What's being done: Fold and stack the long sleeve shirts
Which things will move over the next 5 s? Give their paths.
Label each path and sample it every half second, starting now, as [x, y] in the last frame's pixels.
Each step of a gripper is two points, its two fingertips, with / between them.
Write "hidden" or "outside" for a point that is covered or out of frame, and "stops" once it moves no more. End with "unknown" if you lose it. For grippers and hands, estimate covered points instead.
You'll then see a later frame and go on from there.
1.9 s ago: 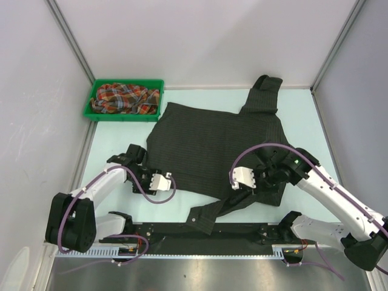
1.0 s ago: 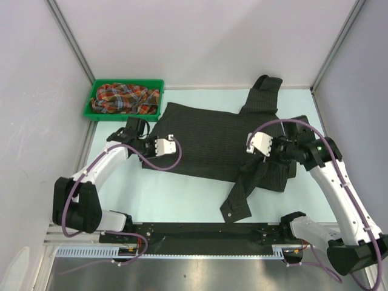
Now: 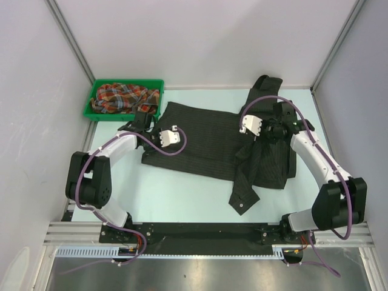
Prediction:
dark pinstriped long sleeve shirt: [226, 143] [226, 143] [226, 143] [226, 143] [225, 145] [223, 150] stops
robot's left gripper: [157, 147]/[157, 147] [146, 139]/[151, 150] [147, 159]/[149, 170] [149, 155]/[150, 166] [150, 167]/[150, 167] [148, 182]/[148, 183] [155, 155]/[158, 174] [157, 155]/[163, 173] [163, 157]/[169, 176] [180, 152]/[187, 169] [201, 161]/[199, 180]
robot's right gripper: [262, 136]/[262, 136] [277, 153]/[284, 137] [276, 174]/[282, 168] [272, 183]/[277, 179] [275, 185]/[279, 183] [282, 187]/[285, 185] [266, 185]/[270, 173] [261, 206]/[263, 198] [251, 180]/[251, 180] [227, 165]/[228, 160] [241, 152]/[245, 148]

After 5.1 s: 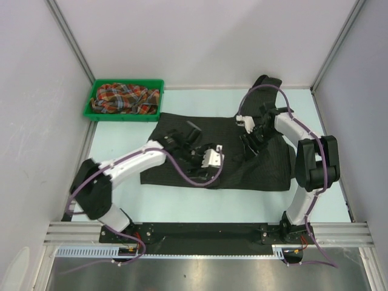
robot's left gripper: [209, 161]/[206, 178] [210, 160]/[219, 172] [212, 164]/[216, 168] [212, 168]/[222, 180] [216, 170]/[216, 170] [226, 172]/[226, 172] [225, 181]/[225, 181] [224, 183]/[224, 183] [214, 166]/[213, 174] [184, 120]/[199, 136] [178, 124]/[194, 137]
robot's right gripper: [246, 160]/[250, 156] [250, 173]/[254, 170] [249, 168]/[255, 165] [250, 165]/[256, 162] [254, 156]/[262, 152] [257, 143]/[266, 130] [239, 178]/[241, 157] [228, 183]/[226, 163] [227, 168]/[227, 168] [250, 111]/[250, 111] [249, 91]/[249, 91]

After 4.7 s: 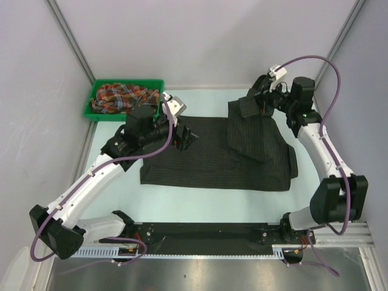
robot's left gripper: [182, 121]/[197, 136] [173, 124]/[190, 137] [166, 136]/[182, 143] [185, 154]/[197, 154] [184, 154]/[196, 154] [171, 146]/[184, 149] [163, 140]/[177, 145] [159, 139]/[173, 143] [146, 145]/[161, 144] [162, 163]/[174, 163] [175, 157]/[186, 161]
robot's right gripper: [250, 98]/[250, 98] [252, 87]/[252, 87] [233, 122]/[233, 122] [239, 151]/[239, 151] [251, 154]/[262, 152] [234, 177]/[238, 165] [239, 183]/[239, 177] [231, 165]/[231, 165] [204, 155]/[204, 155] [188, 150]/[188, 150] [184, 147]/[184, 147]

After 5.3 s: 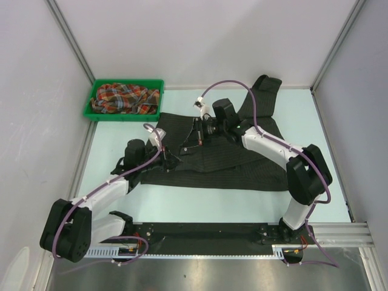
robot's left gripper: [182, 161]/[182, 161] [170, 163]/[170, 163] [158, 161]/[166, 161] [155, 175]/[158, 187] [153, 182]/[153, 185] [155, 193]/[155, 193] [155, 195]/[153, 204] [159, 172]/[160, 190] [164, 120]/[173, 135] [162, 113]/[172, 126] [164, 109]/[172, 121]
robot's right gripper: [183, 146]/[183, 146] [227, 143]/[231, 143] [251, 161]/[253, 160] [279, 162]/[281, 162] [280, 180]/[282, 180] [284, 182]/[285, 182] [289, 189]/[291, 187] [292, 159]/[297, 158] [273, 122]/[278, 123] [264, 116]/[269, 117] [265, 116]/[271, 117]

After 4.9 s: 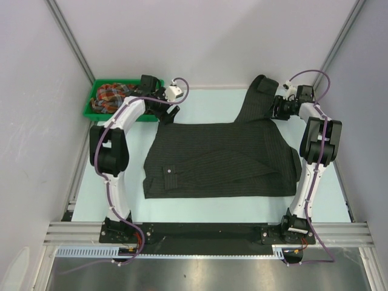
dark pinstriped long sleeve shirt: [224, 155] [224, 155] [224, 155] [224, 155] [224, 155] [224, 159] [224, 164] stops
robot's left gripper: [164, 109]/[172, 121] [164, 112]/[171, 125] [165, 116]/[168, 125] [164, 123]/[164, 124] [163, 120]/[163, 120] [159, 131]/[159, 131] [158, 141]/[158, 141] [159, 147]/[159, 147] [159, 151]/[159, 151] [160, 153]/[160, 153] [157, 149]/[158, 161]
robot's right gripper: [265, 116]/[271, 117] [264, 112]/[271, 114] [265, 110]/[265, 110] [261, 109]/[261, 109] [262, 102]/[262, 102] [269, 109]/[269, 109] [268, 130]/[268, 130] [273, 139]/[273, 139] [277, 134]/[277, 134] [280, 135]/[280, 135] [268, 159]/[274, 159]

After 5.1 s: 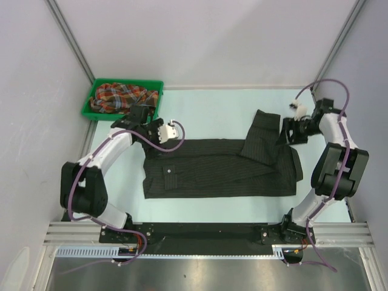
robot's left gripper: [156, 137]/[160, 155] [161, 125]/[169, 143] [166, 124]/[173, 142] [164, 115]/[174, 133] [200, 114]/[209, 138] [231, 129]/[236, 149] [234, 137]/[235, 139] [236, 161]/[236, 161] [241, 203]/[241, 203] [229, 210]/[229, 210] [206, 155]/[206, 155]
robot's right gripper: [275, 145]/[285, 144] [269, 119]/[279, 119] [270, 121]/[278, 122] [269, 120]/[269, 120] [260, 112]/[260, 112] [255, 124]/[255, 124] [249, 138]/[249, 138] [270, 134]/[273, 139] [267, 136]/[271, 138] [256, 149]/[260, 150] [265, 151]/[270, 152]

